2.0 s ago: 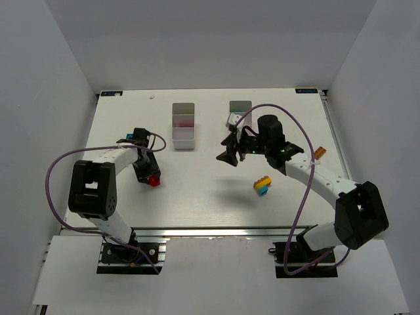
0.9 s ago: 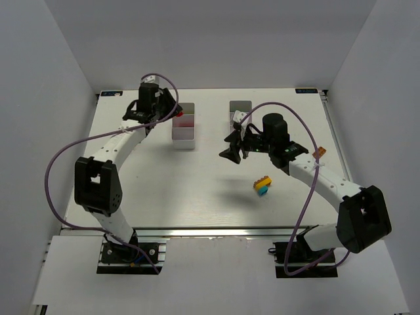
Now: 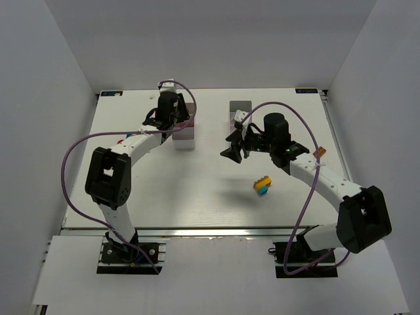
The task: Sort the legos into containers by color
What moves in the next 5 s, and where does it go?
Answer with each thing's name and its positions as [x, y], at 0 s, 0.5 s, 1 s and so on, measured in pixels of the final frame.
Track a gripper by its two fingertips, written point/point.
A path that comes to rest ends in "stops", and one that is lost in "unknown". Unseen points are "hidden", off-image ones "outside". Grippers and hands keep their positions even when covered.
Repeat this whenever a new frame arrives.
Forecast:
large rounded red lego: [123, 146] [123, 146] [125, 147] [125, 148] [125, 148] [125, 148] [126, 148] [127, 148] [129, 149] [149, 137] [174, 144]
rounded teal lego: hidden hidden [119, 154] [119, 154] [119, 154] [119, 154] [119, 154] [121, 154] [123, 156] [141, 142] hidden
rounded yellow lego: hidden hidden hidden hidden [110, 158] [110, 158] [111, 158] [113, 159] [115, 161] [139, 154] hidden
robot's left gripper: [178, 112]/[187, 110] [177, 117]/[188, 115] [176, 115]/[182, 113] [121, 139]/[140, 132] [110, 148]/[130, 151] [111, 149]/[128, 153] [112, 149]/[128, 155] [114, 150]/[128, 155] [115, 152]/[128, 156] [135, 138]/[148, 142] [168, 148]/[179, 155]
robot's right gripper: [220, 153]/[225, 139] [221, 152]/[226, 139] [221, 154]/[227, 140] [219, 162]/[223, 144] [218, 168]/[221, 150] [217, 164]/[219, 147] [215, 162]/[217, 146] [214, 160]/[217, 143] [214, 159]/[217, 143] [205, 144]/[210, 135] [177, 140]/[188, 138]

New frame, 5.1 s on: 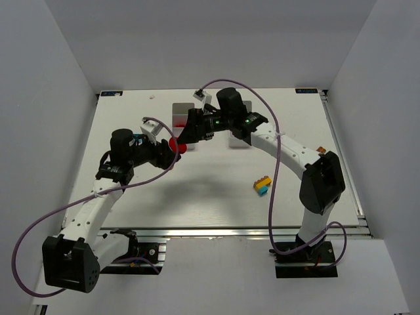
large rounded red lego: [177, 146] [179, 147] [182, 143] [186, 124] [181, 116] [178, 117] [179, 122] stops
rounded teal lego: hidden hidden [165, 154] [161, 158] [159, 150] [157, 148] [155, 143] [160, 135] [166, 125] [163, 120] [162, 118]
rounded yellow lego: hidden hidden hidden [159, 173] [158, 166] [157, 165] [156, 161] [161, 151] [167, 140] [164, 134] [163, 131]
robot's left gripper: [169, 148]/[180, 155] [173, 149]/[184, 157] [167, 151]/[179, 159] [161, 161]/[174, 167] [160, 148]/[174, 154] [158, 149]/[172, 154] [157, 144]/[171, 148] [160, 136]/[174, 139] [160, 123]/[173, 122] [157, 120]/[168, 115] [155, 120]/[167, 114]
robot's right gripper: [177, 142]/[187, 140] [178, 147]/[183, 146] [178, 145]/[183, 145] [185, 119]/[190, 115] [183, 118]/[186, 110] [180, 121]/[182, 114] [180, 125]/[184, 109] [185, 128]/[191, 109] [185, 148]/[192, 135] [164, 138]/[177, 132] [157, 139]/[172, 135]

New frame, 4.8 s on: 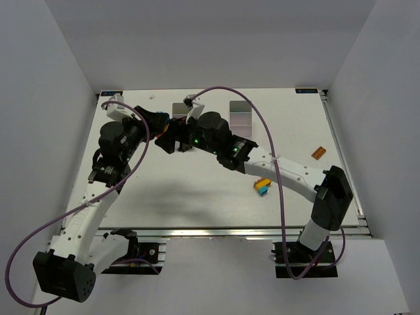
rounded teal lego: [162, 118] [161, 119] [159, 119] [158, 118] [158, 118] [160, 124] [164, 130] [173, 132] [180, 133] [185, 132] [186, 131]
rounded yellow lego: [163, 131] [162, 131] hidden [161, 132] [169, 140] [203, 131] [222, 122] [220, 122] [224, 121] [228, 121] [229, 122]
robot's left gripper: [156, 119]/[167, 114] [155, 120]/[166, 114] [154, 121]/[165, 115] [154, 120]/[164, 114] [152, 119]/[163, 113] [151, 125]/[163, 120] [154, 129]/[168, 126] [165, 131]/[178, 128] [173, 132]/[185, 128] [178, 130]/[190, 127] [177, 131]/[191, 127]
robot's right gripper: [156, 140]/[170, 135] [158, 138]/[173, 133] [156, 136]/[170, 131] [157, 133]/[164, 130] [163, 147]/[169, 143] [204, 128]/[208, 121] [219, 128]/[222, 120] [220, 126]/[222, 118] [224, 123]/[227, 116] [227, 125]/[231, 118] [228, 126]/[232, 119]

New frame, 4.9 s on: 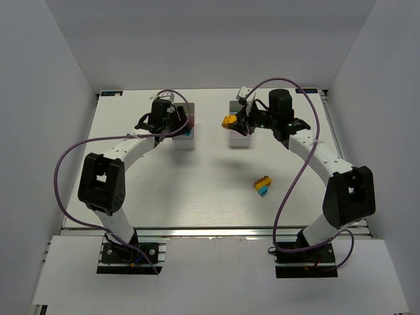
rounded yellow lego: [229, 122] [230, 122] [231, 122] [231, 123] [237, 120] [246, 115] [245, 115] [239, 123] stops
robot's left gripper: [178, 131]/[191, 127] [176, 130]/[189, 127] [176, 134]/[190, 130] [174, 134]/[192, 130] [168, 123]/[187, 118] [140, 136]/[160, 127] [137, 149]/[156, 138] [139, 149]/[157, 139] [141, 149]/[158, 138] [143, 153]/[160, 142] [144, 155]/[160, 143]
robot's right gripper: [228, 126]/[232, 119] [229, 126]/[232, 119] [230, 126]/[233, 119] [230, 126]/[233, 119] [233, 126]/[237, 119] [247, 115]/[251, 108] [245, 117]/[248, 110] [244, 124]/[248, 112] [252, 130]/[260, 118] [262, 175]/[272, 168] [259, 192]/[270, 185]

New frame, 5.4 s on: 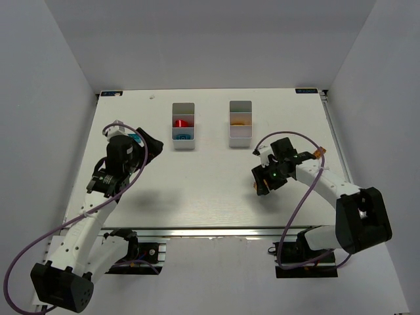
small teal lego brick: hidden hidden hidden hidden hidden hidden hidden hidden [209, 169] [198, 158] [177, 136]
long yellow lego brick: [263, 184] hidden [257, 180] [246, 171] [220, 166] [211, 164] [207, 163] [206, 164] [196, 162] [175, 158] [154, 155]
brown lego plate: [261, 180] hidden [255, 177] [243, 168] [215, 165] [206, 164] [202, 163] [202, 163] [191, 161] hidden hidden
robot's left gripper: [145, 155]/[161, 143] [145, 156]/[160, 144] [148, 154]/[163, 142] [170, 160]/[181, 149] [185, 161]/[194, 151] [197, 167]/[206, 159] [202, 165]/[209, 159] [204, 164]/[209, 161] [195, 162]/[200, 160] [161, 149]/[167, 146] [149, 156]/[155, 152]
robot's right gripper: [258, 194]/[269, 187] [256, 194]/[266, 189] [258, 191]/[264, 188] [248, 181]/[252, 175] [221, 175]/[222, 167] [212, 171]/[211, 163] [211, 173]/[210, 165] [211, 174]/[211, 167] [210, 175]/[210, 167] [200, 156]/[200, 148] [184, 134]/[184, 126]

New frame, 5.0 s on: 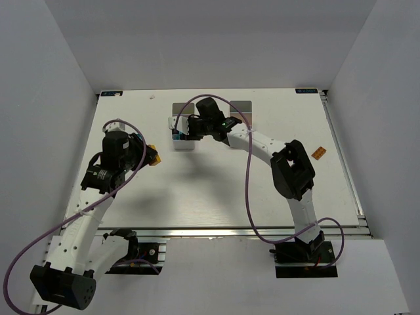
small teal lego brick: [177, 136] [177, 137] [178, 138] [190, 136] [190, 136] [190, 136] hidden hidden hidden hidden hidden
long yellow lego brick: [154, 155] [153, 157] [153, 158] [163, 153] [178, 146] stops
brown lego plate: hidden hidden hidden [159, 154] [172, 148] stops
robot's left gripper: [149, 156]/[155, 151] [147, 159]/[154, 154] [148, 158]/[154, 154] [159, 154]/[164, 150] [174, 145]/[178, 145] [178, 143]/[180, 144] [178, 144]/[181, 145] [178, 144]/[180, 145] [175, 145]/[179, 145] stops
robot's right gripper: [184, 135]/[184, 127] [186, 135]/[185, 127] [186, 141]/[186, 128] [187, 137]/[190, 121] [201, 160]/[197, 150] [190, 161]/[187, 154] [180, 153]/[179, 148] stops

